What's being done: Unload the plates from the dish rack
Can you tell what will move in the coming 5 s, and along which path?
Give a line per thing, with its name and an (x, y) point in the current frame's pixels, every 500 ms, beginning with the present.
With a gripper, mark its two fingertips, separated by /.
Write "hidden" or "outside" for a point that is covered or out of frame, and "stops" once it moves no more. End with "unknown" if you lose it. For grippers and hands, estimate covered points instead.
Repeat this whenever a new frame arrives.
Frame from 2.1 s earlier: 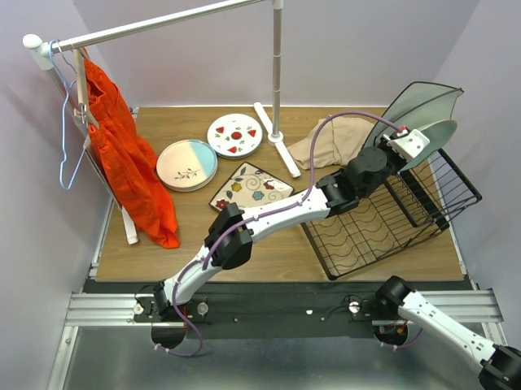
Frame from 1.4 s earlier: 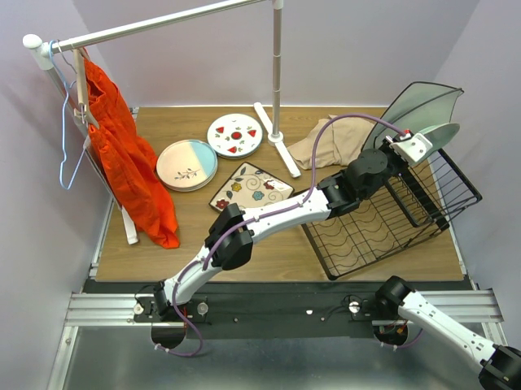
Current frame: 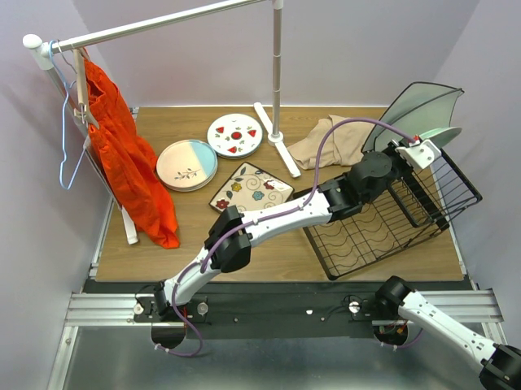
mint green flower plate: (428, 146) (439, 142) (451, 165) (426, 163) (357, 171) (275, 184) (254, 199) (245, 199) (236, 195) stops
robot's left gripper: (409, 141)/(413, 145) (417, 139)/(421, 143) (440, 151)/(444, 155) (414, 140)/(419, 143) (311, 130)/(315, 132) (245, 162)/(248, 162) (224, 180)/(227, 180) (219, 180)/(222, 180) (205, 177)/(207, 177) (208, 178)/(211, 178) (209, 178)/(211, 178)
robot's right gripper: outside outside outside outside (480, 120)/(496, 120) (319, 145)/(337, 140) (289, 165)/(303, 163) (281, 164)/(295, 163) (264, 186)/(271, 179) (262, 193)/(263, 188) (262, 194)/(263, 192)

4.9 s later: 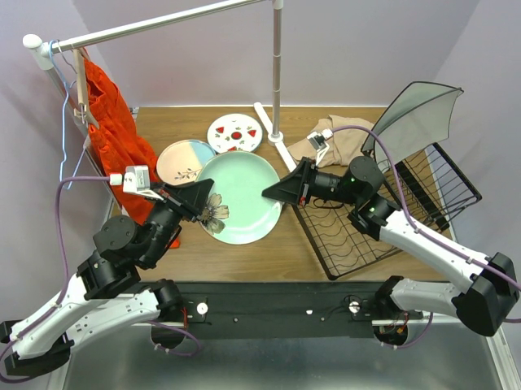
mint green flower plate: (239, 197) (237, 197) (234, 199) (235, 201) (237, 194) (237, 192) (236, 191) (231, 186) (199, 145) (181, 114) (195, 109)
robot's left gripper: (209, 178)/(211, 178) (206, 178)/(209, 178) (203, 178)/(205, 178) (201, 175)/(208, 174) (195, 175)/(209, 172) (181, 167)/(196, 163) (151, 163)/(165, 157) (146, 153)/(163, 148) (143, 151)/(163, 147) (163, 162)/(184, 160) (193, 164)/(217, 163)
robot's right gripper: (262, 192)/(263, 191) (265, 197)/(265, 194) (265, 198)/(265, 197) (265, 200)/(265, 200) (267, 196)/(267, 196) (267, 195)/(267, 195) (267, 194)/(267, 194) (262, 191)/(262, 191) (224, 142)/(224, 142) (203, 130)/(203, 130) (206, 129)/(206, 130)

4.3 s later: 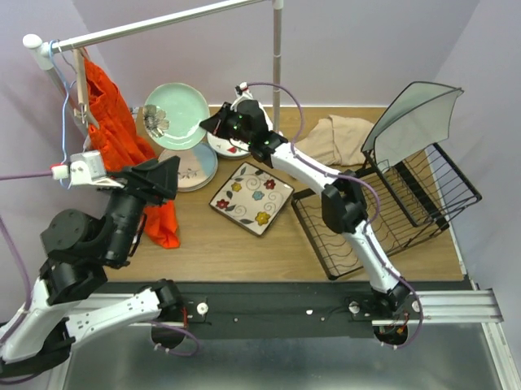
mint green flower plate: (177, 116) (191, 111) (205, 106) (219, 101) (216, 99) (218, 103) (230, 110) (238, 114) (237, 112) (238, 115) (241, 121)
orange garment on hanger: (129, 158) (129, 158) (129, 158) (129, 158) (117, 123) (116, 108) (124, 120) (116, 134) (120, 134) (121, 134) (123, 138)
robot's left gripper: (157, 158)/(179, 155) (177, 169)/(200, 168) (208, 132)/(228, 130) (186, 119)/(199, 112) (188, 124)/(199, 116) (194, 131)/(204, 124) (223, 142)/(234, 135) (245, 148)/(258, 140) (219, 134)/(234, 125) (250, 129)/(267, 123) (242, 112)/(258, 108)
robot's right gripper: (200, 124)/(200, 124) (207, 133)/(207, 133) (214, 125)/(214, 125) (236, 117)/(236, 117) (234, 111)/(234, 111) (235, 122)/(235, 122) (249, 126)/(249, 126) (257, 130)/(257, 130) (258, 127)/(258, 127) (259, 130)/(259, 131) (262, 135)/(262, 135)

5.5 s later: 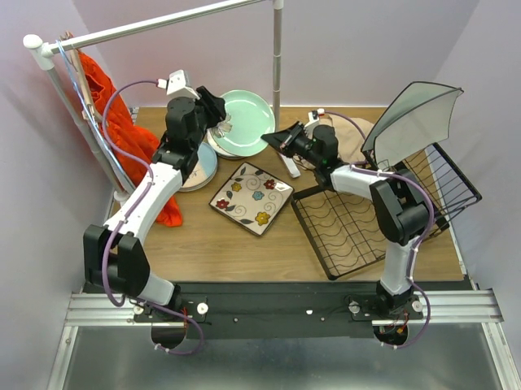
mint green flower plate: (243, 124) (244, 118) (244, 114) (241, 108) (244, 109) (245, 106) (226, 97) (197, 98) (186, 106) (184, 109) (183, 111)
large grey-green square plate: (413, 124) (413, 124) (413, 124) (413, 124) (413, 124) (413, 124) (413, 124) (414, 124) (418, 126) (423, 133) (425, 137)
robot's left gripper: (209, 104)/(223, 98) (217, 109)/(231, 106) (207, 114)/(222, 111) (210, 114)/(223, 111) (226, 113)/(226, 113) (231, 113)/(231, 113) (212, 103)/(212, 102) (187, 112)/(187, 111) (179, 118)/(179, 117) (179, 118)/(179, 117) (179, 124)/(179, 123)
robot's right gripper: (263, 136)/(263, 136) (261, 130)/(261, 130) (262, 128)/(262, 128) (261, 124)/(261, 124) (260, 125)/(260, 125) (264, 118)/(266, 131) (265, 126)/(267, 138) (274, 121)/(272, 131) (283, 119)/(281, 125) (291, 116)/(291, 120) (287, 116)/(290, 121)

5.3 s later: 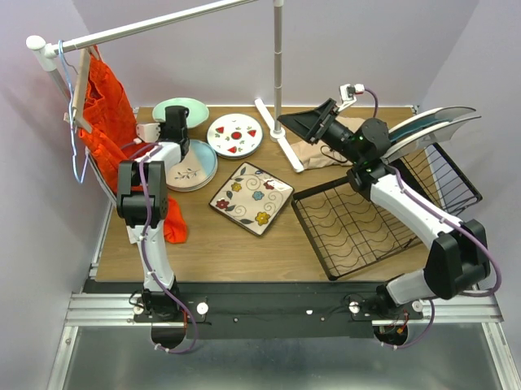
robot's left gripper: (176, 125)/(176, 124) (176, 124)/(176, 123) (176, 124)/(176, 122) (172, 127)/(171, 121) (172, 130)/(171, 118) (174, 134)/(173, 121) (174, 134)/(174, 124) (174, 128)/(174, 126) (175, 129)/(173, 115) (177, 139)/(175, 123) (177, 128)/(175, 112)
robot's right gripper: (280, 115)/(284, 120) (272, 122)/(274, 124) (272, 123)/(275, 123) (275, 122)/(277, 122) stops

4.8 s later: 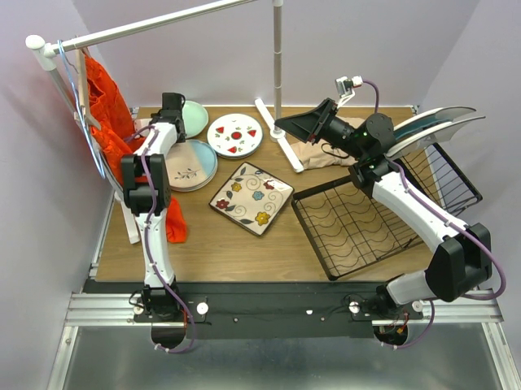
robot's left gripper: (176, 136)/(174, 120) (186, 120)/(188, 103) (222, 120)/(233, 107) (235, 117)/(251, 111) (280, 133)/(299, 145) (350, 135)/(369, 156) (392, 129)/(408, 151) (405, 136)/(418, 155) (409, 139)/(414, 147) (409, 140)/(410, 141) (411, 144)/(413, 146)
robot's right gripper: (277, 119)/(280, 119) (276, 120)/(280, 120) (281, 106)/(292, 108) (300, 98)/(314, 99) (349, 67)/(374, 70) (463, 86)/(483, 88) (469, 98)/(490, 99) (459, 102)/(483, 103) stops

